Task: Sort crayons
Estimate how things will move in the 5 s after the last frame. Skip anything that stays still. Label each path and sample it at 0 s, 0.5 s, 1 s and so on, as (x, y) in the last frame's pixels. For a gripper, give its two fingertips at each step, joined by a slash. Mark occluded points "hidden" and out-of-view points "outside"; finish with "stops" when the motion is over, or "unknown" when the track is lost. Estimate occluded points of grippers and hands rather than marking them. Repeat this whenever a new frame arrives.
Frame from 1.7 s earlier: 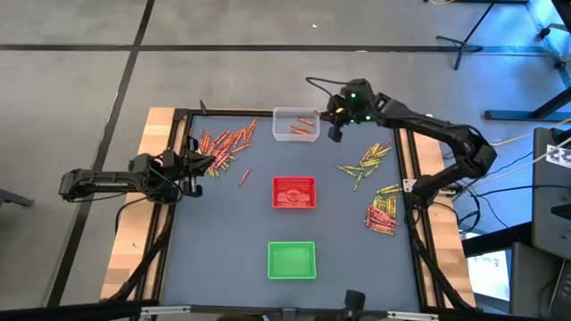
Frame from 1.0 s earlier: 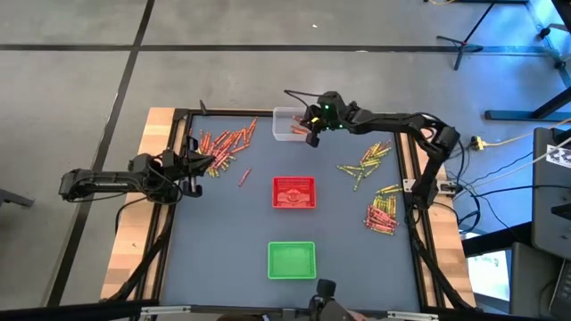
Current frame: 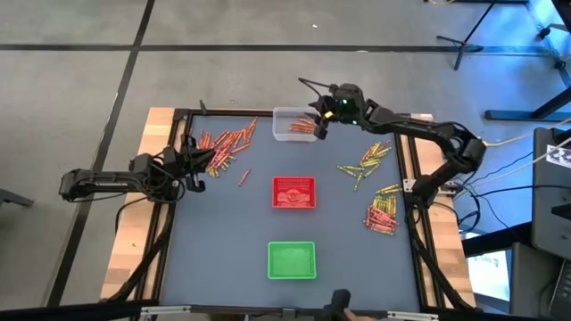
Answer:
robot's left gripper: (216, 149)/(216, 152) (227, 138)/(230, 144) (239, 134)/(243, 138) (243, 141)/(246, 146) (241, 145)/(244, 149) (242, 146)/(245, 150) (245, 149)/(245, 149) (254, 143)/(254, 143) (282, 110)/(282, 110) (287, 111)/(288, 112) (288, 111)/(289, 112)
robot's right gripper: (306, 115)/(309, 108) (316, 133)/(318, 125) (314, 153)/(315, 144) (312, 168)/(313, 158) stops

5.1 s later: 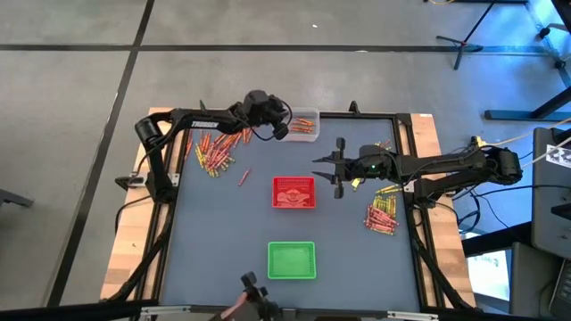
orange crayon: hidden (252, 125) hidden hidden hidden hidden hidden hidden hidden (287, 115) (282, 126)
robot's left gripper: (288, 111)/(290, 114) (270, 102)/(273, 106) (249, 117)/(252, 120) (250, 120)/(253, 123) (250, 122)/(253, 125) (251, 126)/(254, 130) (252, 129)/(253, 130) (255, 118)/(256, 119) (285, 111)/(285, 112) (286, 114)/(287, 115) (280, 108)/(283, 113)

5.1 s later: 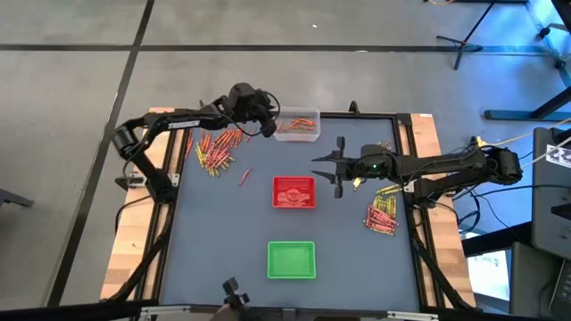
orange crayon: (250, 135) hidden (250, 135) hidden hidden hidden hidden hidden (292, 116) (292, 122) (293, 128)
robot's left gripper: (275, 109)/(277, 113) (252, 121)/(255, 124) (251, 126)/(255, 129) (251, 130)/(254, 133) (247, 129)/(250, 132) (248, 130)/(250, 131) (250, 130)/(250, 130) (257, 115)/(257, 116) (288, 111)/(288, 112) (293, 115)/(294, 118) (280, 106)/(283, 111)

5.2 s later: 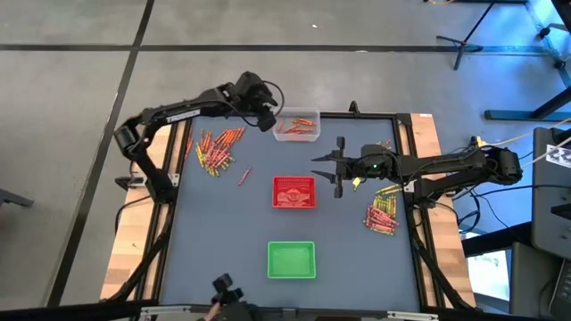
orange crayon: (241, 135) (241, 135) (241, 135) hidden hidden hidden (240, 132) hidden hidden (284, 111) (289, 116)
robot's left gripper: (266, 102)/(269, 107) (244, 117)/(248, 121) (245, 133)/(249, 137) (241, 133)/(245, 136) (240, 129)/(244, 132) (239, 129)/(243, 133) (241, 132)/(244, 134) (242, 133)/(242, 133) (248, 119)/(249, 120) (280, 111)/(280, 111) (289, 117)/(289, 117)

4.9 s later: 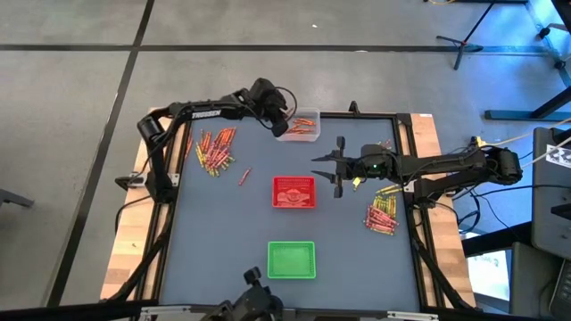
orange crayon: (289, 114) (289, 121) (289, 125) stops
robot's left gripper: (287, 115)/(288, 116) (286, 118)/(288, 121) (279, 109)/(281, 114) (246, 113)/(249, 118) (235, 121)/(239, 124) (233, 136)/(237, 138) (231, 135)/(235, 137) (230, 137)/(234, 139) (232, 137)/(236, 140) (235, 138)/(235, 138) (250, 126)/(250, 126)

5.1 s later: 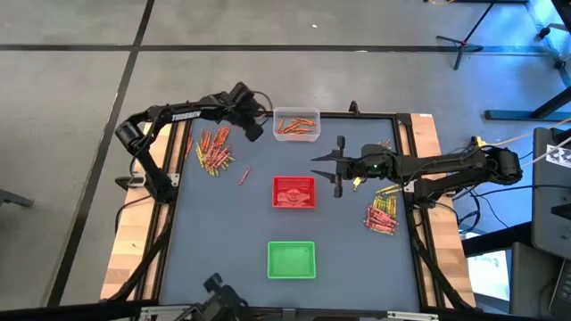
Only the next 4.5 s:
orange crayon: (225, 136) (225, 136) (225, 136) (225, 136) (225, 136) (225, 136) (225, 136) (225, 136) (226, 136) (247, 110)
robot's left gripper: (256, 122)/(257, 122) (284, 110)/(284, 111) (291, 113)/(292, 114) (283, 114)/(285, 118) (250, 115)/(253, 119) (230, 128)/(234, 131) (225, 134)/(230, 137) (229, 137)/(233, 139) (231, 137)/(231, 138) (247, 120)/(247, 120)

